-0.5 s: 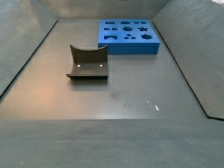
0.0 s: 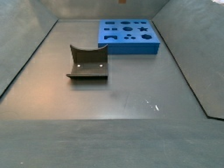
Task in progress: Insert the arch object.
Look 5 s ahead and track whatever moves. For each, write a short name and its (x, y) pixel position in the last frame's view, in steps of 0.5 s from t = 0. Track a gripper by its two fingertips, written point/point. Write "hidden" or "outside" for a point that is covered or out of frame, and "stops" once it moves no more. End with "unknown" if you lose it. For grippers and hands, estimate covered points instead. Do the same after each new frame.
brown arch peg: (122, 1) (120, 4) (118, 7) (115, 11) (115, 13) (113, 16) (111, 18) (110, 18) (110, 21) (110, 24) (111, 27)
robot gripper: outside outside outside outside outside (113, 2)/(113, 0) (111, 4)/(111, 1) (109, 4)/(109, 1) (110, 7)/(110, 5) (110, 14)/(110, 11) (110, 19)/(110, 16)

